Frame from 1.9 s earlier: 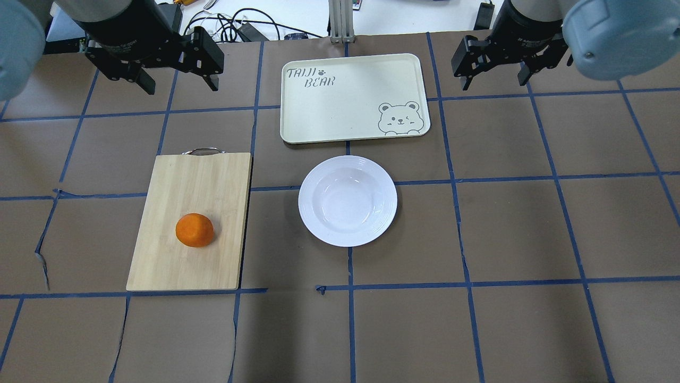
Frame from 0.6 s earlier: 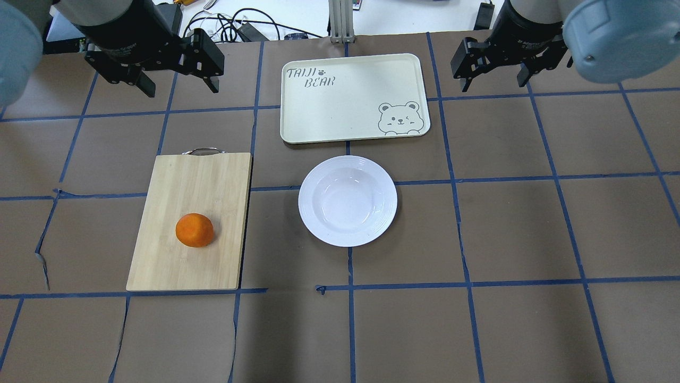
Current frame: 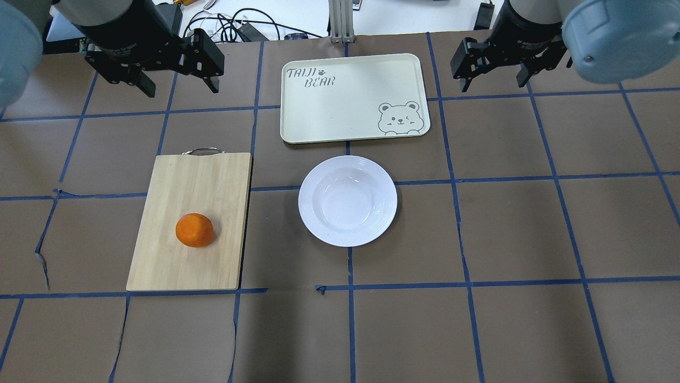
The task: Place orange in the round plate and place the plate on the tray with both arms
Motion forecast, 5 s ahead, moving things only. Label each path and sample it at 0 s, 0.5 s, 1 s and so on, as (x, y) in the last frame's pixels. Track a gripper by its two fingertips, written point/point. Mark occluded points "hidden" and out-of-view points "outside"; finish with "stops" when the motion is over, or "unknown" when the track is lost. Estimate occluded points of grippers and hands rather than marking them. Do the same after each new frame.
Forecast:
orange: (194, 230) (194, 230) (194, 230) (194, 230) (194, 230) (194, 230) (194, 230) (221, 213) (261, 187) (304, 174) (335, 191)
robot's left gripper: (154, 93)/(213, 89) (153, 93)/(212, 89) (163, 108)/(218, 104) (166, 183)/(214, 180) (165, 231)/(208, 228) (172, 232)/(213, 231) (176, 232)/(213, 232) (182, 227)/(212, 226) (232, 194)/(262, 188) (296, 181)/(323, 169) (324, 201)/(351, 190)
robot's right gripper: (464, 87)/(517, 83) (464, 88)/(516, 84) (464, 89)/(517, 85) (464, 95)/(515, 91) (462, 102)/(512, 99) (462, 102)/(512, 99) (463, 101)/(513, 98) (463, 101)/(514, 98) (464, 101)/(514, 98) (463, 107)/(512, 104) (454, 125)/(501, 123)

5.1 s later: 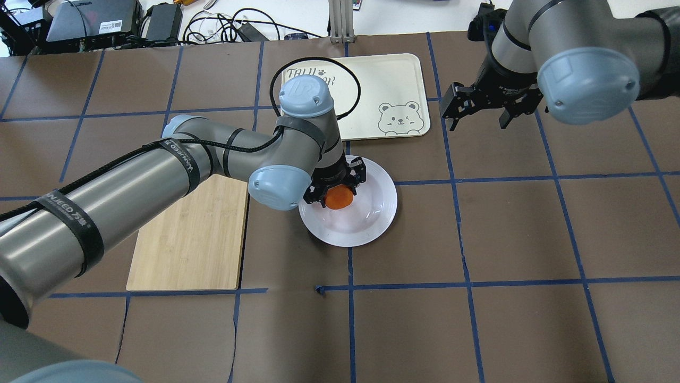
orange: (338, 194) (337, 185) (338, 188) (339, 190) (339, 190) (338, 191) (335, 191) (332, 191) (328, 184) (325, 155) (326, 99)
round white plate: (347, 200) (347, 200) (347, 200) (347, 200) (347, 200) (347, 200) (345, 200) (344, 200) (340, 183) (336, 142) (336, 87)
robot's left gripper: (326, 202)/(353, 191) (318, 186)/(354, 172) (261, 130)/(304, 119) (211, 99)/(260, 91) (186, 119)/(239, 116) (164, 137)/(221, 135) (164, 140)/(221, 136) (166, 137)/(222, 133) (164, 139)/(221, 135) stops
robot's right gripper: (452, 126)/(499, 125) (437, 141)/(480, 141) (425, 157)/(466, 158) (402, 175)/(438, 180) (381, 191)/(414, 200) (366, 200)/(398, 207) (365, 200)/(393, 206) (370, 203)/(380, 205) (369, 186)/(371, 187) (366, 148)/(369, 149) (364, 95)/(366, 97)

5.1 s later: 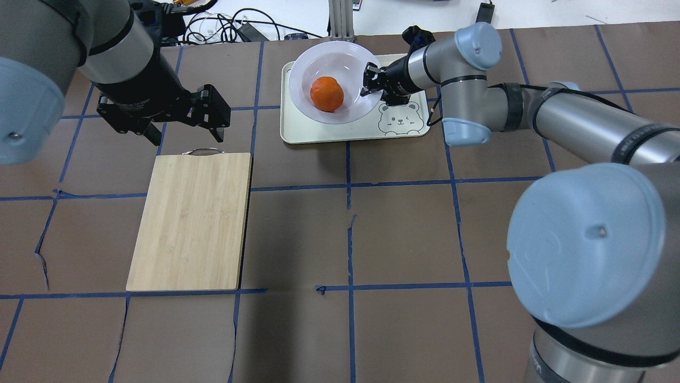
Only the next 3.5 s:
orange: (326, 94) (333, 83) (340, 72) (342, 77) (345, 88) stops
round white plate: (336, 82) (346, 75) (354, 79) stops
robot's right gripper: (364, 91)/(366, 93) (371, 78)/(374, 80) (381, 81)/(387, 86) (399, 66)/(427, 79) (438, 61)/(475, 62) (457, 54)/(503, 53) (467, 67)/(520, 66) (468, 83)/(521, 81)

